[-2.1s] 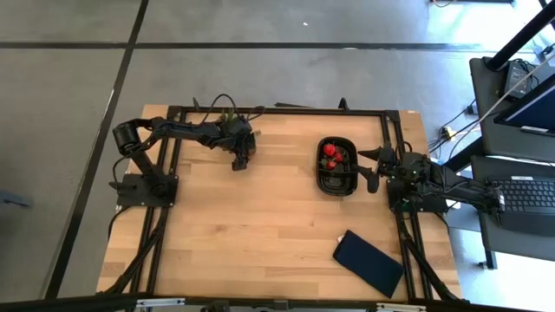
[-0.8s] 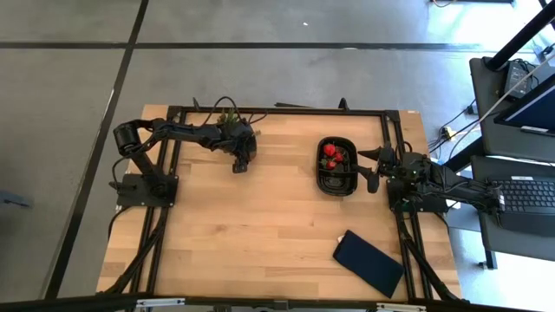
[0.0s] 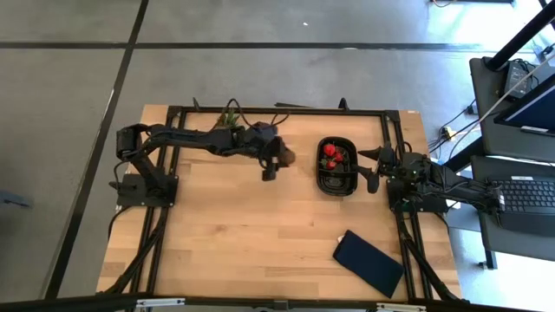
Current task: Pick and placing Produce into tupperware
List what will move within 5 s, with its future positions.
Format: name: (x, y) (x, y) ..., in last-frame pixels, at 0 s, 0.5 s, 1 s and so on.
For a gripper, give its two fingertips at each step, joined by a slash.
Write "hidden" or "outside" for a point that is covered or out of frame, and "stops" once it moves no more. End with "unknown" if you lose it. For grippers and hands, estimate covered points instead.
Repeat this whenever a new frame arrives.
brown kiwi: (286, 157) (317, 162) (331, 173) (336, 178) (336, 179) (336, 179) stops
robot's left gripper: (288, 151)/(287, 165) (319, 155)/(318, 170) (339, 167)/(338, 181) (338, 172)/(337, 185) (337, 174)/(336, 186) (337, 173)/(337, 186) (338, 172)/(337, 187) (333, 156)/(332, 171) (295, 122)/(296, 137) (244, 127)/(248, 142) (226, 136)/(231, 150)
robot's right gripper: (352, 165)/(358, 152) (352, 164)/(358, 152) (352, 165)/(358, 153) (352, 165)/(358, 153) (352, 165)/(358, 153) (352, 165)/(358, 153) (352, 165)/(358, 153) (352, 165)/(358, 153) (353, 157)/(360, 145) (356, 149)/(364, 137) (356, 149)/(364, 137)

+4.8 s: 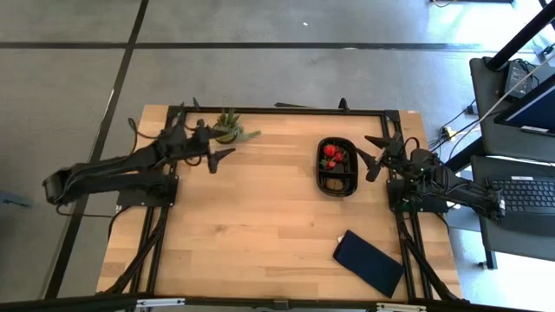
robot's left gripper: (230, 133)/(235, 148) (223, 138)/(228, 152) (221, 138)/(226, 152) (214, 140)/(219, 154) stops

